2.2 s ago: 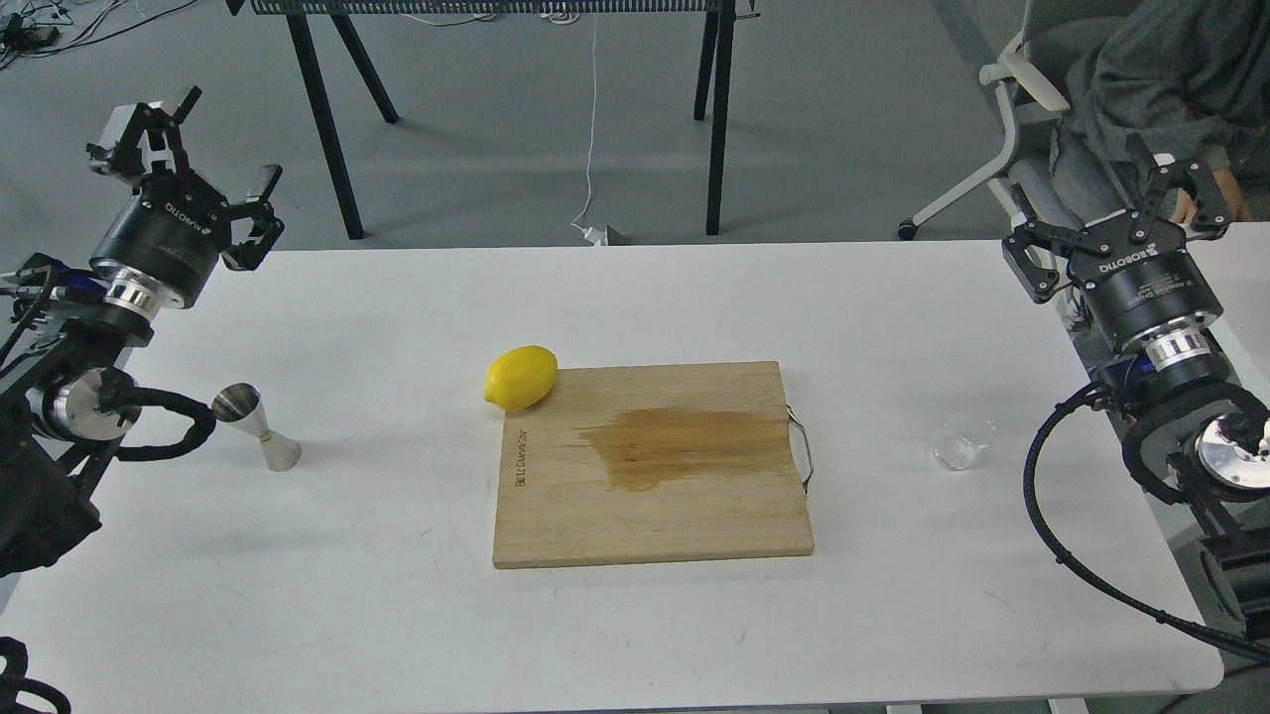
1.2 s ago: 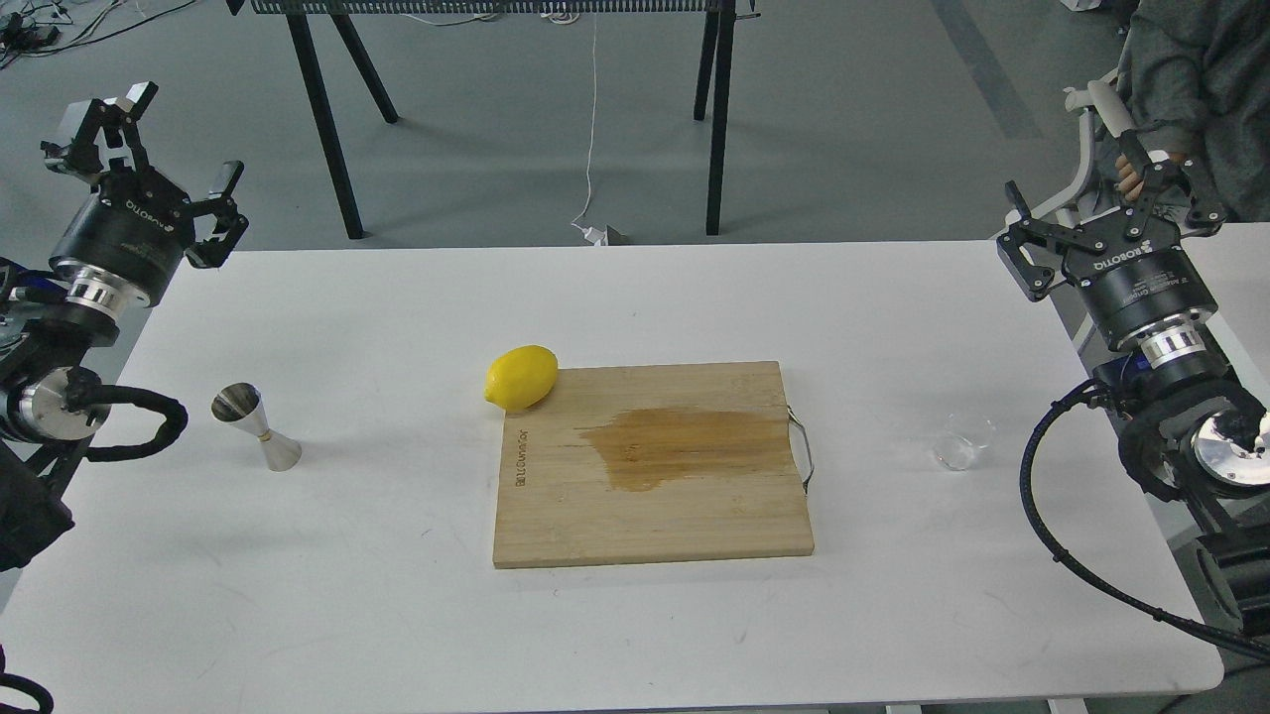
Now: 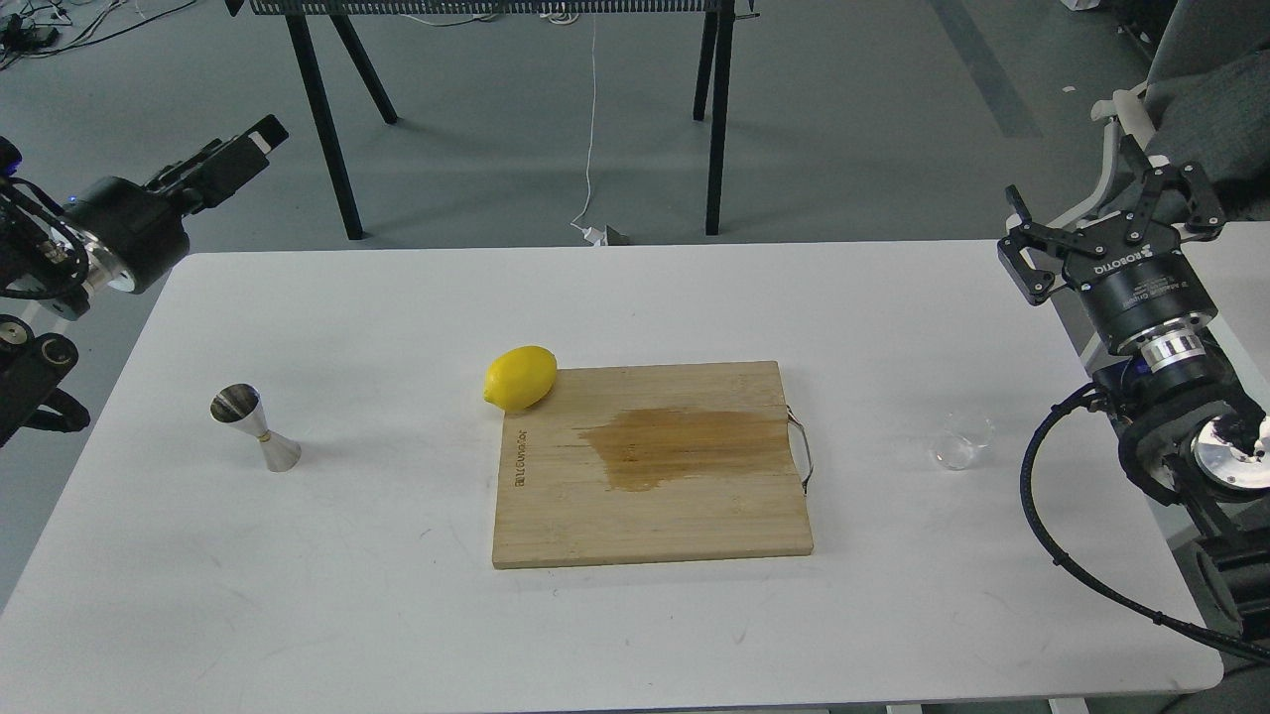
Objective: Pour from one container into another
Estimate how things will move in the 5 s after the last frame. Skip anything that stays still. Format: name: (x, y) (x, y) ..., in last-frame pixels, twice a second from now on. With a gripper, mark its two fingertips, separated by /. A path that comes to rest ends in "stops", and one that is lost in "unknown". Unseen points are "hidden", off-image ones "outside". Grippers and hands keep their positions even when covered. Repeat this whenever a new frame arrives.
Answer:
robot's left gripper: (277, 125)/(227, 146) (248, 206)/(178, 204) (244, 277)/(172, 272) (250, 335)/(180, 333) (268, 358)/(200, 358) (275, 376)/(208, 378) (279, 385)/(212, 388) (280, 392)/(213, 397) (299, 401)/(234, 407) (309, 410)/(245, 417) (307, 406)/(248, 412)

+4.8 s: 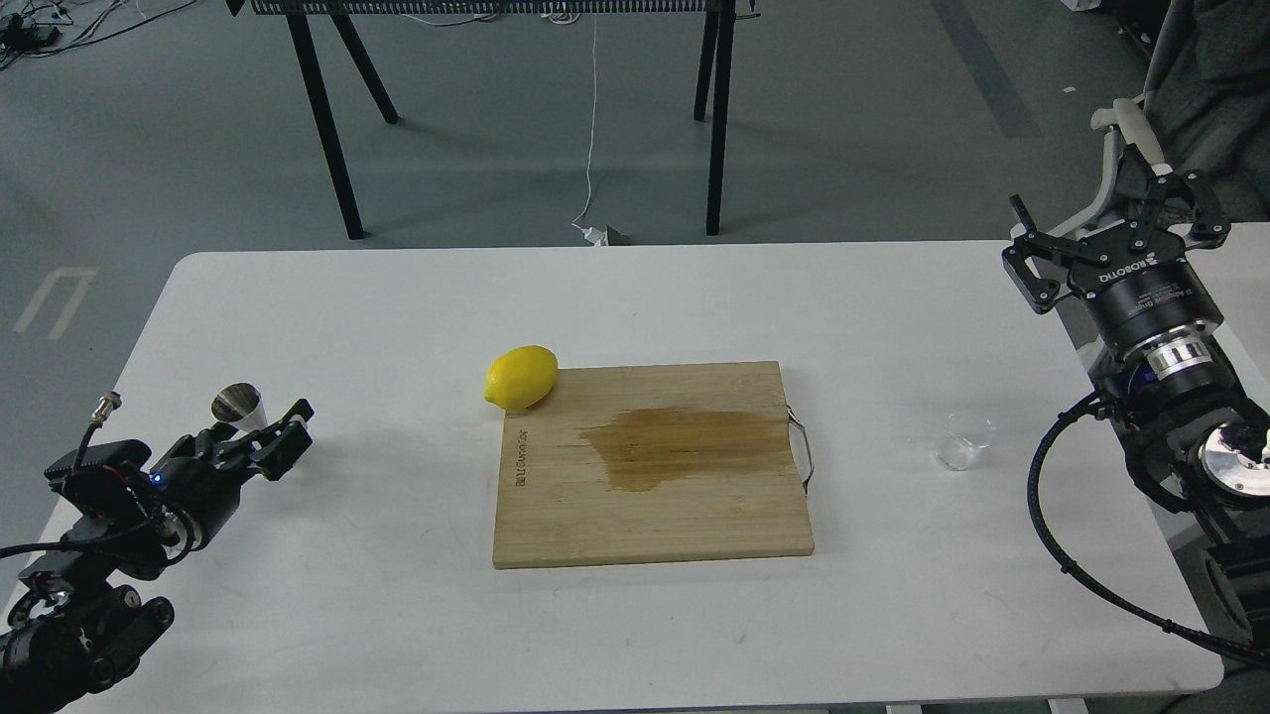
steel jigger: (258, 426) (258, 426) (258, 426) (258, 424) (258, 412) (258, 401) (293, 318) (385, 194) (569, 225) (659, 295) (632, 345)
robot's left gripper: (306, 406)/(245, 412) (312, 411)/(261, 415) (308, 411)/(268, 413) (301, 415)/(274, 416) (296, 410)/(280, 410) (292, 413)/(279, 413) (299, 302)/(287, 301) (431, 172)/(420, 170) (608, 207)/(597, 205) (722, 289)/(711, 285) (674, 344)/(664, 338)
robot's right gripper: (1132, 147)/(1024, 192) (1132, 148)/(1024, 193) (1132, 149)/(1025, 194) (1131, 150)/(1024, 195) (1131, 150)/(1024, 195) (1130, 150)/(1023, 195) (1129, 151)/(1023, 195) (1121, 146)/(1018, 193) (1132, 127)/(1027, 175) stops

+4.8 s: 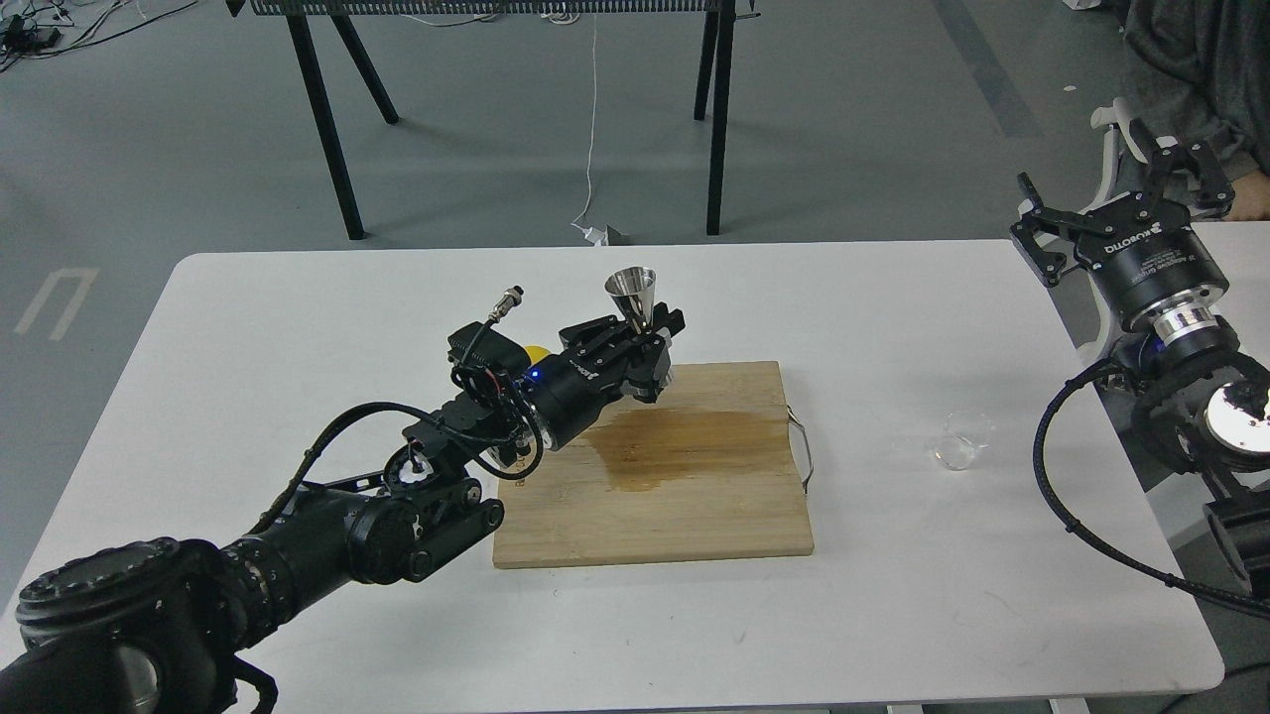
steel jigger: (641, 331) (616, 368) (626, 395) (638, 418) (640, 430) (641, 431) (641, 436) (643, 441) stops
robot's left gripper: (682, 316)/(672, 311) (647, 363)/(637, 357) (666, 385)/(656, 380) (681, 412)/(668, 404) (682, 421)/(666, 410) (684, 417)/(664, 404) (686, 414)/(659, 398) (690, 424)/(649, 399) (692, 432)/(646, 403) (689, 450)/(641, 421) (704, 463)/(656, 434)

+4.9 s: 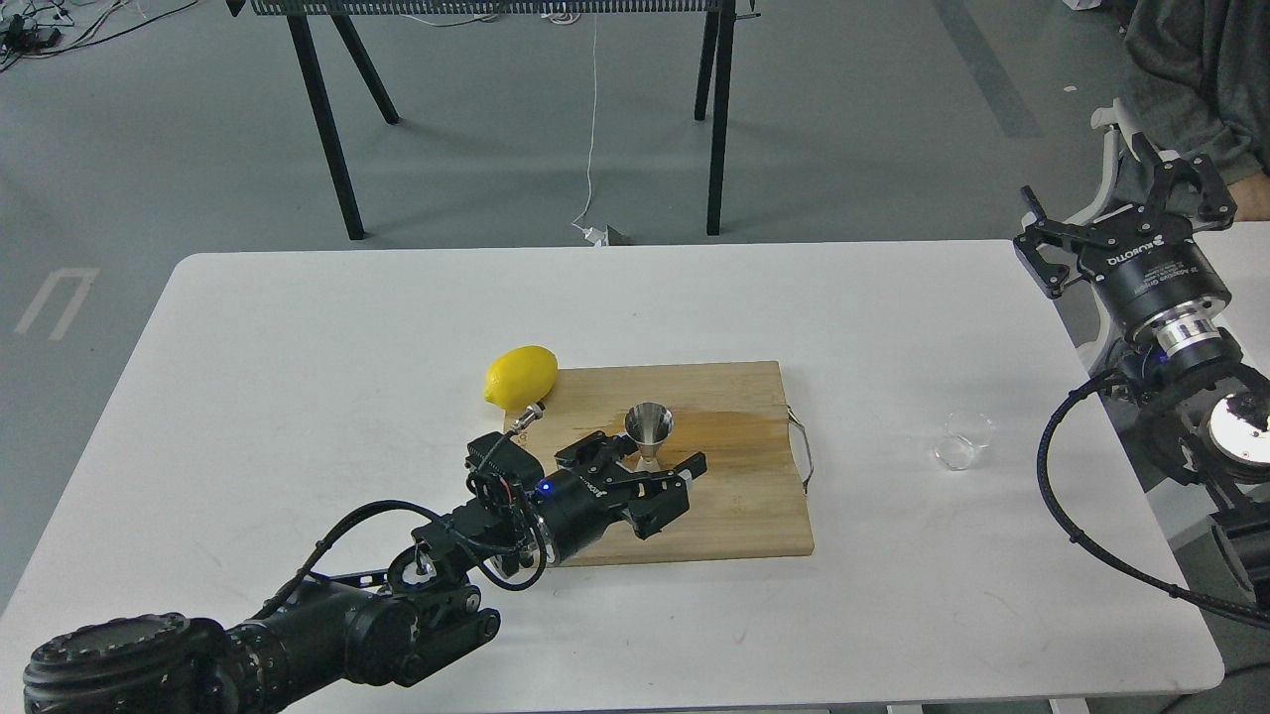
robot's left gripper: (703, 462)/(655, 433) (698, 456)/(651, 428) (693, 454)/(645, 430) (682, 459)/(633, 436) (654, 462)/(606, 440) (618, 465)/(570, 445) (543, 435)/(497, 419) (398, 284)/(366, 305) (345, 153)/(378, 217) (313, 119)/(375, 189) (323, 119)/(385, 188)
robot's right gripper: (1139, 135)/(1034, 182) (1139, 138)/(1035, 184) (1139, 137)/(1034, 184) (1141, 138)/(1037, 185) (1141, 140)/(1037, 187) (1141, 142)/(1037, 189) (1139, 146)/(1036, 192) (1135, 166)/(1033, 211) (1189, 206)/(1081, 229) (1162, 327)/(1063, 338) (1125, 399)/(1035, 408)

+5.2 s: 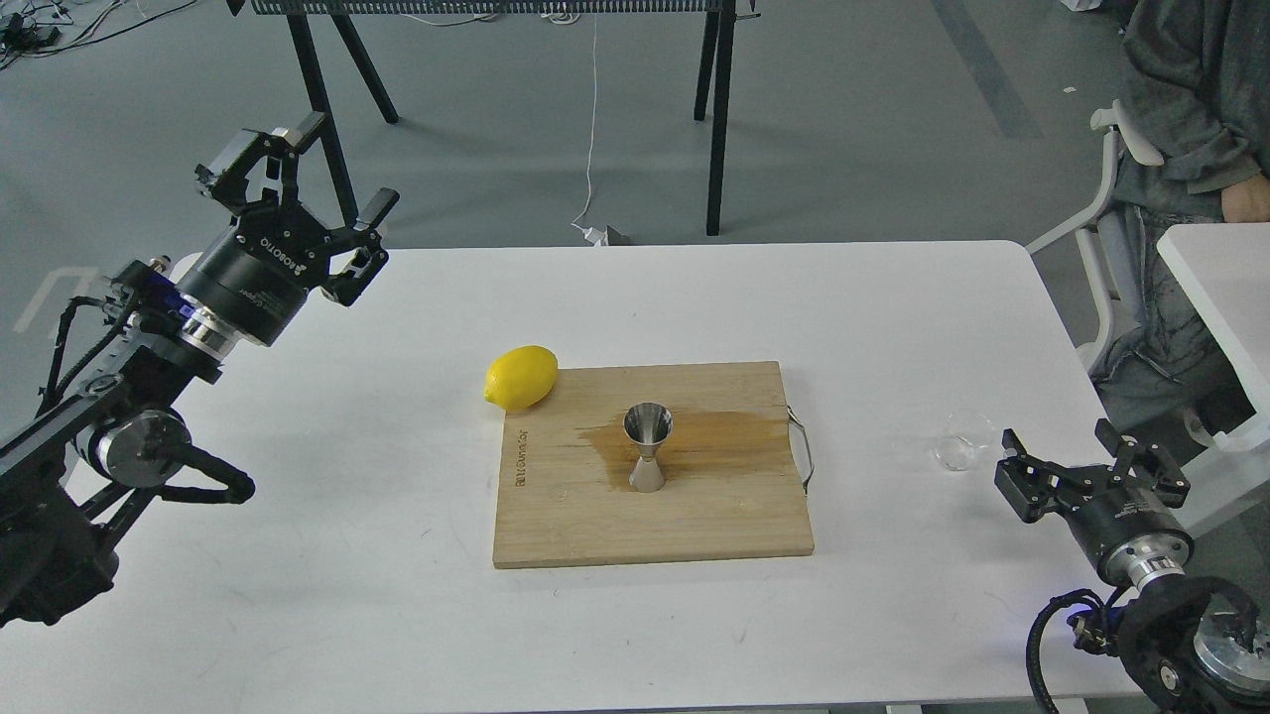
small clear glass cup: (962, 444) (962, 444) (962, 444) (962, 444) (963, 444) (966, 442) (968, 440) (959, 436) (929, 417) (900, 361) (798, 314)
robot's right gripper: (1104, 420)/(1017, 427) (1048, 421)/(967, 433) (1022, 430)/(943, 445) (1021, 431)/(944, 446) (1010, 426)/(935, 440) (1003, 427)/(942, 439) (989, 425)/(944, 435) (974, 426)/(937, 436) (949, 407)/(915, 418) (914, 339)/(881, 361) (813, 288)/(786, 319)

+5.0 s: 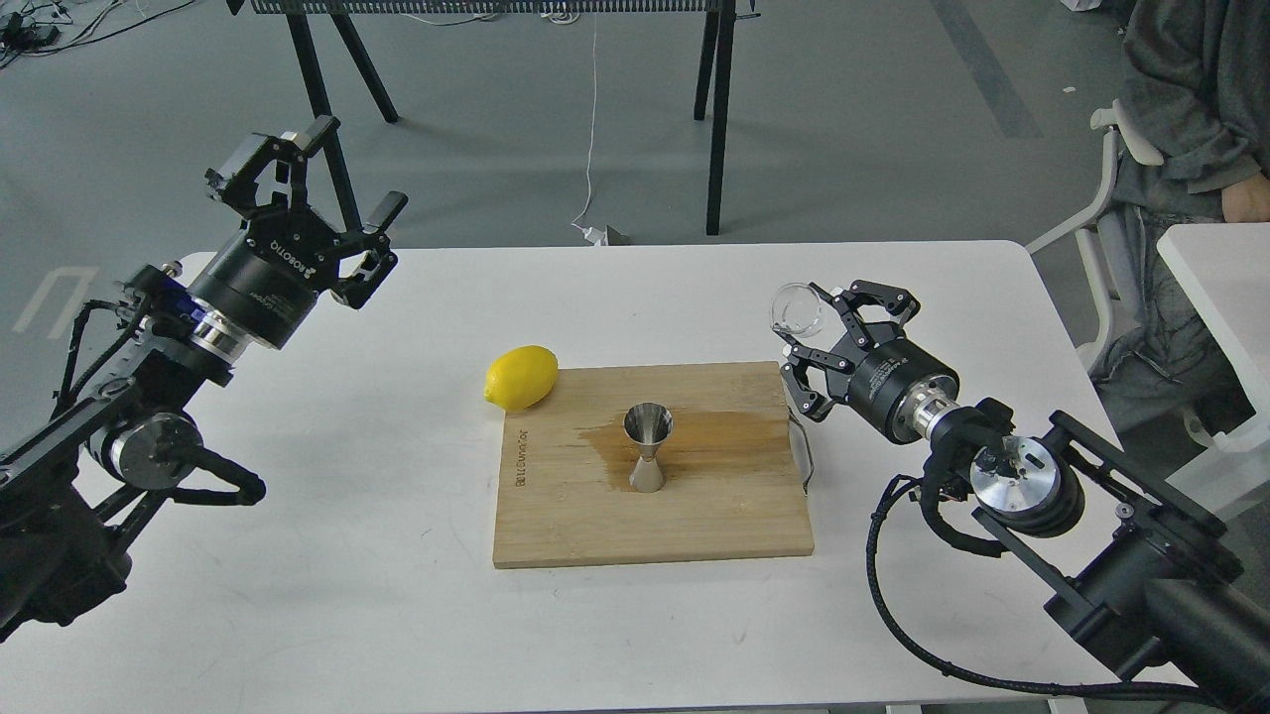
small clear glass cup: (800, 313) (738, 330) (680, 349) (686, 351) (671, 367) (666, 370) (663, 374) (657, 378) (650, 381) (642, 384) (639, 389)
robot's right gripper: (816, 289)/(789, 319) (724, 298)/(708, 334) (682, 316)/(671, 354) (684, 318)/(680, 357) (666, 332)/(666, 371) (657, 335)/(663, 372) (652, 341)/(663, 376) (644, 347)/(660, 378) (637, 349)/(656, 378) (624, 355)/(645, 382) (619, 361)/(643, 384)

